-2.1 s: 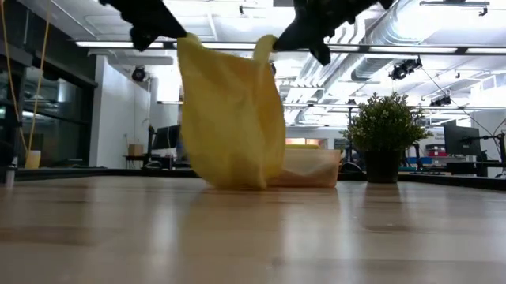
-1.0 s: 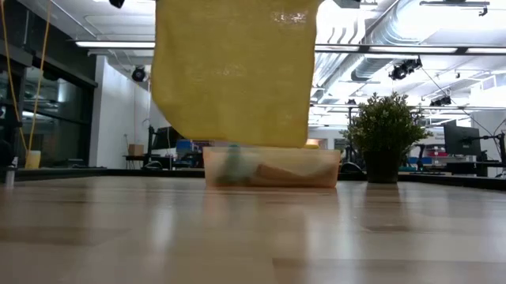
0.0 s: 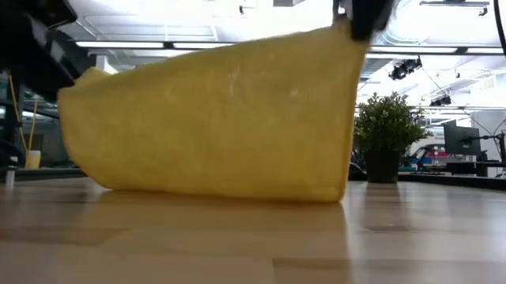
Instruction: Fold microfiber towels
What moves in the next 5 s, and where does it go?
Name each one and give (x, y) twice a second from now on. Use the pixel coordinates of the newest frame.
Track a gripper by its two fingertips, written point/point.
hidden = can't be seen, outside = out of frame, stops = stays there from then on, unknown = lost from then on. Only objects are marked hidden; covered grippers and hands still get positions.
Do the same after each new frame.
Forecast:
yellow microfiber towel: (219, 129) (224, 156) (229, 178) (235, 192) (240, 206) (244, 215) (243, 217) (241, 219) stops
robot's left gripper: (79, 84)/(79, 84) (35, 128)/(35, 128) outside outside outside (64, 181)/(34, 170) (72, 205)/(70, 204) outside outside (88, 114)/(87, 113) (147, 163)/(134, 165)
robot's right gripper: (360, 42)/(360, 42) (423, 124)/(423, 124) (498, 179)/(498, 179) outside/(479, 168) outside outside/(495, 187) outside/(480, 189) outside/(452, 191) (458, 137)/(397, 161) outside/(460, 201) (451, 200)/(419, 197)

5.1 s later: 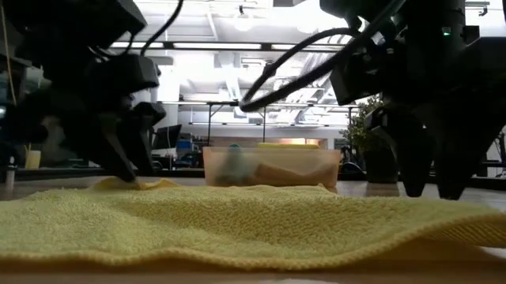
yellow microfiber towel: (239, 222) (238, 222) (237, 222) (237, 222) (237, 222) (237, 222) (237, 222) (235, 225) (234, 227) (231, 229) (229, 230)
robot's left gripper: (152, 173)/(136, 178) (161, 174)/(146, 185) (138, 164)/(127, 175) (63, 89)/(27, 75) outside outside outside outside outside outside outside
robot's right gripper: (450, 201)/(418, 197) (456, 202)/(422, 197) (458, 202)/(424, 197) (485, 151)/(456, 158) (491, 152)/(461, 160) (474, 148)/(439, 155) (464, 146)/(433, 154) (463, 145)/(432, 154) outside/(479, 113) outside/(504, 171) outside/(481, 281)

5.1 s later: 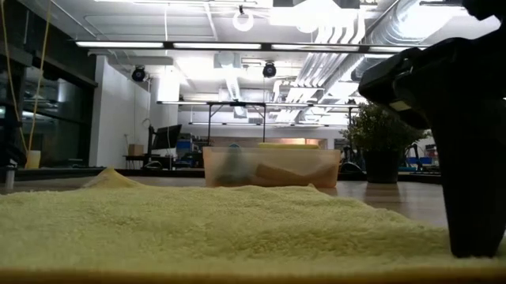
yellow microfiber towel: (229, 230) (236, 229) (250, 166) (246, 151) (230, 165) (227, 177) (231, 181) (233, 184) (231, 187) stops
robot's left gripper: outside outside outside (105, 70)/(105, 70) (111, 113)/(111, 113) (113, 146)/(113, 146) (124, 158)/(124, 158) (126, 157)/(127, 158) (136, 151)/(137, 155) (139, 115)/(134, 112) (120, 172)/(99, 176)
robot's right gripper: outside/(476, 276) outside outside (418, 102)/(418, 102) (359, 140)/(359, 140) (340, 158)/(340, 158) (329, 159)/(329, 159) (324, 158)/(324, 158) (321, 157)/(320, 152) (358, 154)/(347, 150) (365, 132)/(353, 141)

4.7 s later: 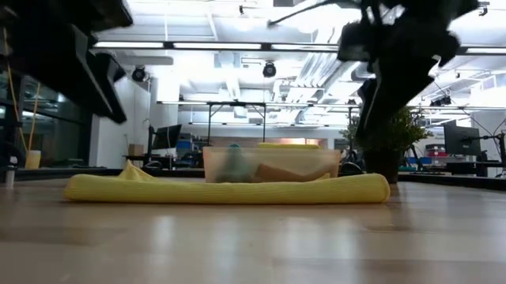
yellow microfiber towel: (229, 189) (229, 190) (230, 191) (230, 190) (230, 180) (230, 171) (235, 169) (243, 178) (241, 183) stops
robot's left gripper: (128, 118)/(116, 113) (111, 193)/(88, 201) (102, 199)/(77, 210) (103, 199)/(77, 211) (84, 203)/(81, 205) (56, 169)/(56, 169) (120, 156)/(120, 156) (130, 178)/(130, 178) (143, 171)/(146, 172) (129, 126)/(129, 121) (96, 163)/(97, 154)
robot's right gripper: (370, 135)/(361, 140) (359, 132)/(344, 137) (378, 172)/(345, 167) (406, 210)/(373, 203) (382, 204)/(381, 204) (386, 149)/(386, 149) (345, 146)/(345, 146) (350, 159)/(350, 159) (333, 155)/(343, 164) (380, 140)/(399, 156) (377, 163)/(406, 190)

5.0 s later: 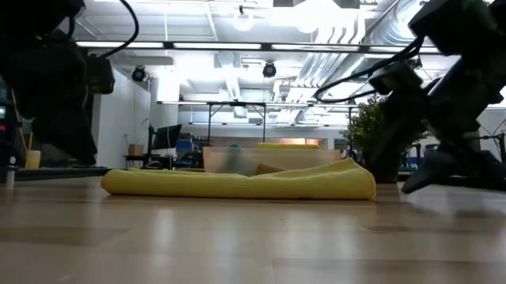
yellow microfiber towel: (241, 183) (240, 183) (217, 182) (232, 183) (282, 176) (286, 166) (274, 168) (264, 168) (259, 170) (258, 175) (254, 179)
robot's left gripper: (96, 163)/(97, 154) (90, 175)/(94, 167) (96, 182)/(101, 174) (84, 189)/(84, 182) (109, 187)/(113, 179) (161, 186)/(161, 186) (200, 197)/(200, 197) (202, 194)/(202, 194) (194, 190)/(194, 190) (202, 103)/(202, 103) (266, 138)/(266, 138)
robot's right gripper: (377, 163)/(406, 190) (339, 164)/(364, 196) (314, 179)/(341, 205) (337, 189)/(339, 190) (376, 154)/(376, 154) (354, 112)/(354, 112) (300, 118)/(300, 118) (239, 136)/(239, 136) (219, 111)/(240, 139) (292, 79)/(312, 102) (329, 76)/(348, 94)

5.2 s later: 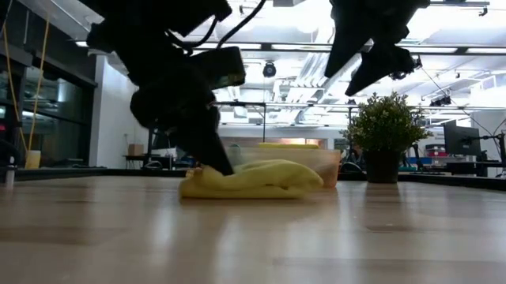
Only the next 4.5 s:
yellow microfiber towel: (251, 181) (235, 180) (233, 180) (235, 180) (234, 181) (233, 181) (254, 156) (275, 131) (269, 97) (241, 69)
robot's left gripper: (236, 176)/(236, 176) (213, 186)/(213, 186) (212, 187)/(212, 187) (216, 185)/(216, 185) (215, 185)/(215, 185) (213, 186)/(213, 186) (213, 164)/(213, 164) (179, 29)/(179, 29) outside outside
robot's right gripper: (328, 78)/(346, 95) (339, 90)/(352, 109) (280, 105)/(288, 130) (285, 127)/(296, 159) (261, 158)/(277, 188) (262, 173)/(277, 198) (280, 191)/(281, 192) (293, 132)/(293, 132) (275, 57)/(275, 57) (231, 44)/(231, 44)

